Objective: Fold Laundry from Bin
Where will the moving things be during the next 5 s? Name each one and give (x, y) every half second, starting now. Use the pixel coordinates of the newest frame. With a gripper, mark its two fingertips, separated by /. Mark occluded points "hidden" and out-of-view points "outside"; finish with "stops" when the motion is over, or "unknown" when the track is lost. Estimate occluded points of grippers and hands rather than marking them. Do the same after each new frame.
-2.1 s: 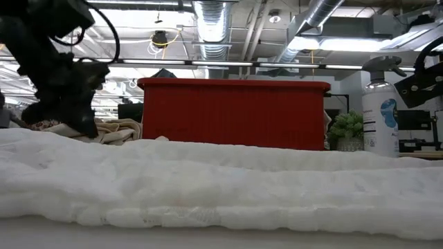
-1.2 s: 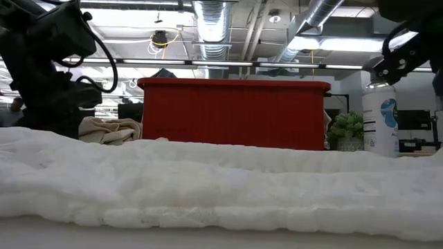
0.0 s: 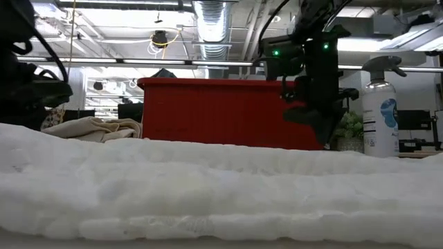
white fluffy towel: (219, 187) (218, 194) stops
robot's left gripper: (11, 176)/(11, 176) (33, 130)/(33, 130) (132, 90)/(132, 90) (154, 140)/(154, 140) (153, 163)/(153, 163) (162, 144)/(162, 144) (171, 92)/(172, 90) (141, 100)/(147, 89) (125, 119)/(135, 114) (183, 120)/(189, 114) (189, 136)/(193, 137)
robot's right gripper: (323, 145)/(327, 142) (309, 147)/(313, 144) (316, 149)/(320, 146) (334, 145)/(337, 142) (349, 161)/(352, 158) (345, 158)/(348, 155) (327, 128)/(330, 127) (296, 120)/(297, 121) (289, 136)/(286, 133) (316, 141)/(309, 139) (322, 141)/(314, 140)

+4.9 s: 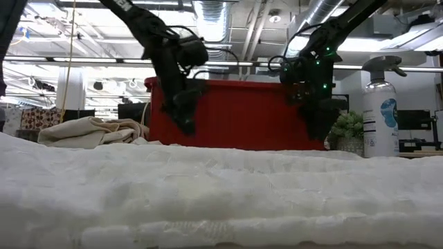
white fluffy towel: (220, 195) (220, 195) (220, 195) (220, 195) (220, 195) (220, 195) (220, 195) (220, 195) (220, 195) (221, 188) (223, 180)
robot's left gripper: (189, 133)/(193, 133) (186, 142)/(186, 142) (179, 145)/(177, 145) (182, 136)/(179, 137) (187, 123)/(189, 125) (177, 129)/(174, 124) (173, 145)/(170, 144) (172, 160)/(169, 159) (168, 161)/(167, 161) (166, 151)/(166, 151) (171, 133)/(171, 133)
robot's right gripper: (321, 141)/(313, 140) (322, 141)/(312, 140) (321, 145)/(310, 144) (325, 146)/(313, 145) (321, 146)/(311, 143) (324, 146)/(313, 145) (323, 145)/(312, 145) (336, 156)/(323, 155) (334, 161)/(333, 161) (330, 150)/(330, 150) (327, 136)/(326, 136)

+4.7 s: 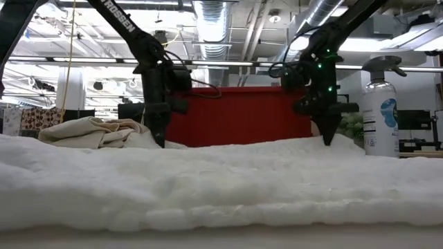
white fluffy towel: (221, 184) (223, 177) (224, 174) (225, 172) (225, 169) (226, 167) (226, 169) (225, 171) (222, 175) (219, 178) (219, 180)
robot's left gripper: (163, 147)/(163, 147) (177, 117)/(177, 117) (172, 110)/(172, 110) (154, 99)/(154, 99) (145, 96)/(145, 96) (136, 91)/(136, 91) (125, 109)/(125, 109) (124, 112)/(124, 112) (122, 121)/(122, 121) (116, 122)/(116, 122) (100, 123)/(89, 115)
robot's right gripper: (329, 144)/(329, 144) (319, 121)/(318, 121) (338, 123)/(337, 123) (342, 115)/(341, 115) (362, 113)/(362, 113) (380, 121)/(379, 121) (385, 127)/(383, 127) (382, 126)/(381, 126) (390, 145)/(388, 145) (398, 157)/(395, 156) (408, 127)/(387, 129)

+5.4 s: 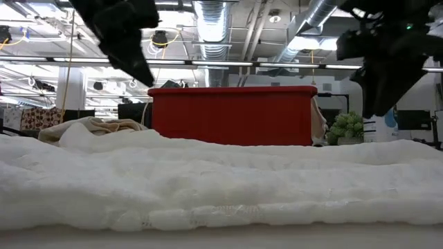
robot's left gripper: (154, 85)/(154, 82) (158, 129)/(154, 127) (127, 119)/(120, 113) (137, 115)/(131, 110) (137, 116)/(131, 112) (155, 92)/(150, 88) (146, 112)/(141, 108) (119, 82)/(115, 77) (74, 114)/(64, 109) (75, 135)/(67, 129) (86, 116)/(86, 116)
robot's right gripper: (376, 117)/(365, 119) (378, 140)/(367, 138) (421, 139)/(395, 139) (367, 142)/(358, 138) (415, 154)/(394, 153) outside/(434, 153) outside/(426, 147) outside/(420, 140) (375, 81)/(352, 91) (270, 51)/(271, 65) (209, 58)/(217, 74)

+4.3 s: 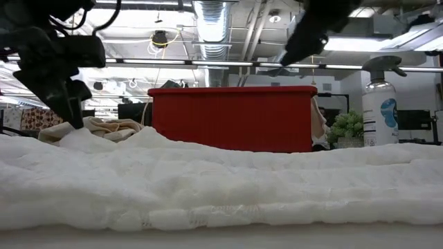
robot's left gripper: (79, 127)/(69, 119) (88, 126)/(88, 126) (90, 119)/(90, 119) (91, 115)/(91, 109) (76, 133)/(77, 125) (75, 131)/(77, 123) (74, 131)/(77, 123) (56, 137)/(57, 131) (68, 130)/(70, 124) (71, 132)/(74, 125) (71, 142)/(72, 136)
robot's right gripper: (283, 51)/(280, 66) (247, 49)/(251, 64) (156, 84)/(169, 97) (134, 105)/(151, 115) (142, 113)/(160, 121) (143, 114)/(162, 122) (144, 114)/(163, 122) (143, 112)/(165, 122) (144, 117)/(166, 126) (141, 128)/(164, 136) (144, 131)/(159, 137)

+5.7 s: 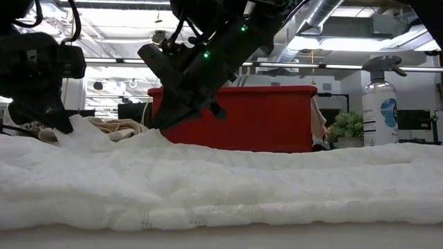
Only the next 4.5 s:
robot's left gripper: (70, 132)/(70, 132) (64, 136)/(64, 136) (67, 135)/(67, 135) (67, 135)/(67, 135) (71, 133)/(71, 133) (72, 133)/(72, 133) (72, 133)/(72, 133) (78, 122)/(78, 122) (79, 124)/(79, 124) (90, 118)/(90, 118)
robot's right gripper: (152, 129)/(152, 129) (144, 120)/(163, 134) (142, 124)/(164, 141) (142, 123)/(158, 135) (151, 130)/(151, 130) (148, 129)/(170, 146) (150, 135)/(156, 140) (156, 115)/(157, 115) (169, 122)/(170, 122) (175, 128)/(175, 129)

